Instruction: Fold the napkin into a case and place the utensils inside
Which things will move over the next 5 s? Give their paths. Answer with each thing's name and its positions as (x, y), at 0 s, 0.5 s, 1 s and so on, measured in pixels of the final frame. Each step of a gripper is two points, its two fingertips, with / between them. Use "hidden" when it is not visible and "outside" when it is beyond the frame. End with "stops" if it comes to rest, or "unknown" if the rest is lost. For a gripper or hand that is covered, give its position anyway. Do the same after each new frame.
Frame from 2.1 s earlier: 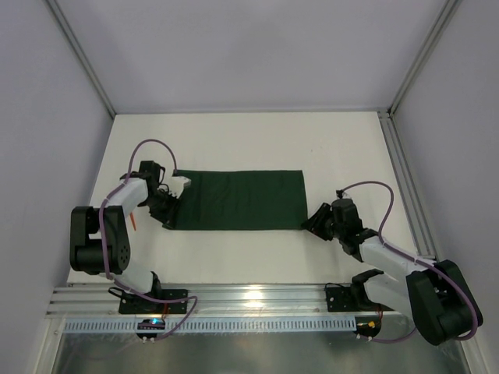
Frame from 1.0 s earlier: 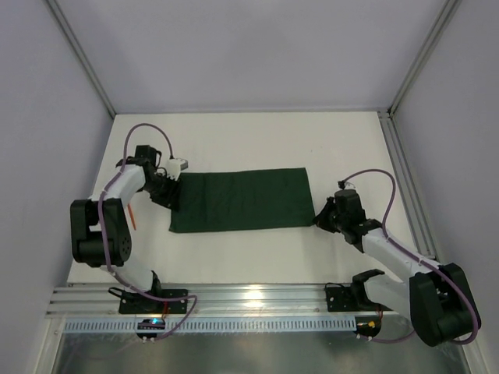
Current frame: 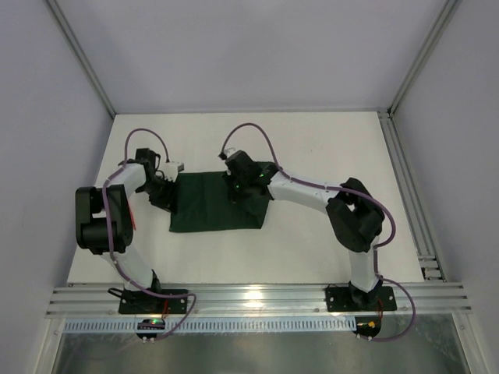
dark green napkin: (221, 199) (211, 200) (205, 200) (205, 200) (205, 200) (206, 199) (206, 199) (206, 200) (207, 202) (226, 218) (228, 221)
robot's left gripper: (171, 210)/(176, 212) (167, 213)/(171, 213) (171, 214)/(172, 214) (173, 214)/(173, 214) (173, 214)/(173, 214) (166, 210)/(170, 211) (164, 208)/(171, 210) (165, 222)/(171, 224) (167, 222)/(173, 224) (177, 216)/(183, 219) (187, 208)/(193, 212)
robot's right gripper: (230, 198)/(230, 198) (204, 211)/(204, 211) (182, 216)/(182, 216) (177, 218)/(177, 218) (172, 219)/(172, 219) (171, 222)/(181, 214) (224, 162)/(232, 161) (230, 172)/(236, 174) (240, 180)/(240, 180) (271, 219)/(275, 220) (271, 197)/(279, 197)

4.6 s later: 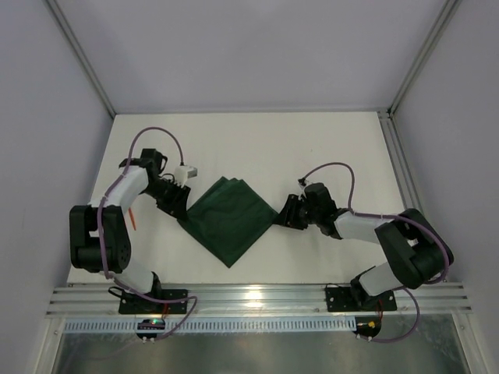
dark green napkin: (228, 221) (228, 221) (228, 221) (228, 221) (228, 221) (228, 221) (225, 221) (222, 221) (219, 222) (217, 223) (214, 224)
robot's left gripper: (181, 216)/(186, 219) (187, 209)/(193, 212) (190, 211)/(193, 213) (189, 211)/(193, 213) (188, 212)/(189, 213) (188, 212)/(188, 212) (180, 221)/(180, 221) (179, 216)/(179, 216) (174, 222)/(174, 222) (170, 222)/(171, 223) (167, 220)/(173, 223)
robot's right gripper: (274, 221)/(280, 223) (263, 183)/(270, 183) (246, 169)/(252, 169) (251, 177)/(256, 177) (251, 176)/(256, 176) (251, 176)/(256, 176) (251, 176)/(256, 177) (254, 183)/(259, 183) (256, 194)/(262, 193) (260, 215)/(267, 213) (260, 215)/(263, 215)

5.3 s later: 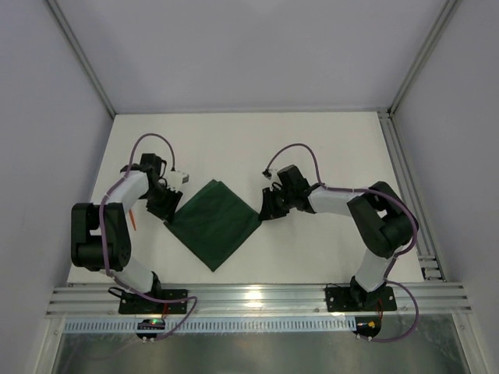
robot's left gripper: (165, 219)/(172, 222) (164, 219)/(171, 222) (167, 218)/(169, 218) (167, 222)/(167, 222) (165, 222)/(166, 223) (164, 222)/(166, 223) (158, 217)/(164, 219) (158, 227)/(166, 229) (162, 232)/(165, 232) (168, 222)/(168, 222) (173, 213)/(173, 213)
robot's right gripper: (259, 219)/(261, 219) (250, 212)/(258, 209) (229, 185)/(233, 183) (222, 189)/(226, 188) (220, 189)/(223, 189) (220, 189)/(220, 189) (216, 191)/(216, 191) (214, 190)/(214, 190) (214, 191)/(214, 191) (216, 188)/(216, 188) (222, 181)/(222, 181)

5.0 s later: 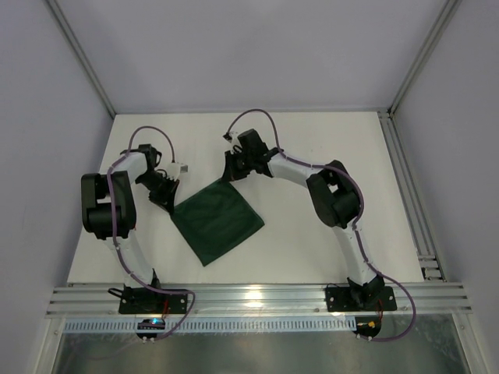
robot's left gripper: (173, 213)/(173, 213) (174, 212)/(174, 212) (175, 212)/(175, 212) (176, 211)/(176, 211) (176, 211)/(177, 211) (172, 205)/(176, 206) (169, 201)/(173, 202) (176, 203)/(179, 204) (180, 210)/(183, 211) stops
robot's right gripper: (222, 181)/(222, 181) (210, 214)/(210, 214) (207, 243)/(207, 243) (206, 253)/(206, 253) (207, 256)/(207, 256) (207, 255)/(207, 255) (206, 254)/(206, 254) (205, 261)/(205, 261) (207, 262)/(207, 262) (203, 261)/(205, 256) (243, 226)/(244, 225)

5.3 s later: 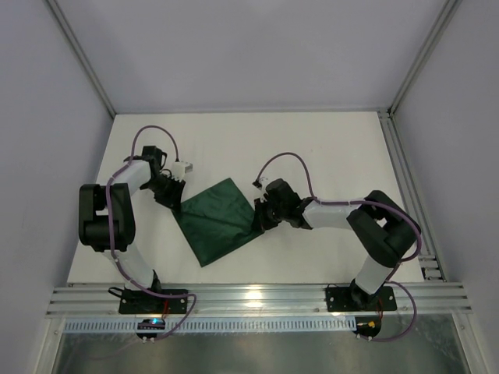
robot's left gripper: (178, 210)/(180, 211) (179, 208)/(183, 210) (203, 209)/(207, 219) (214, 252)/(210, 268) (209, 259)/(204, 273) (208, 263)/(207, 266) stops
robot's right gripper: (253, 226)/(253, 226) (254, 215)/(256, 214) (260, 217)/(265, 216) (268, 225)/(273, 224) (267, 227)/(271, 227) (265, 225)/(266, 225) (266, 223)/(266, 223) (265, 222)/(267, 222) (261, 227)/(263, 227) (261, 232)/(264, 231) (264, 232)/(267, 232)

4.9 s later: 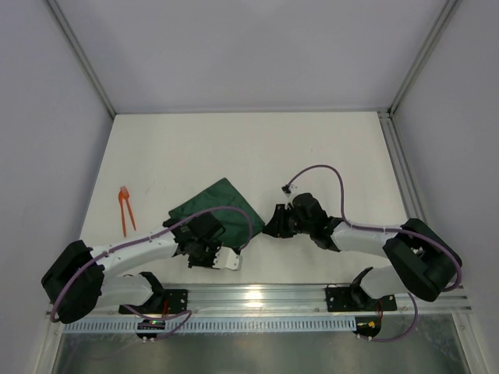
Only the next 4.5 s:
dark green napkin: (217, 221) (217, 221) (212, 220) (209, 220) (209, 220) (208, 220) (207, 221) (205, 217) (203, 213) (200, 210)
robot's left gripper: (207, 264)/(207, 264) (207, 264)/(207, 264) (207, 264)/(207, 264) (208, 264)/(208, 264) (208, 258)/(205, 267) (192, 226)/(196, 237) (150, 213)/(159, 216) (152, 215)/(161, 217) (154, 223)/(162, 226) (159, 228)/(166, 231)
robot's right gripper: (263, 230)/(267, 230) (261, 231)/(265, 231) (260, 224)/(260, 224) (260, 216)/(260, 216) (262, 218)/(264, 218) (257, 213)/(262, 213) (253, 216)/(257, 215) (247, 200)/(247, 200) (246, 184)/(250, 183) (227, 233)/(230, 229)

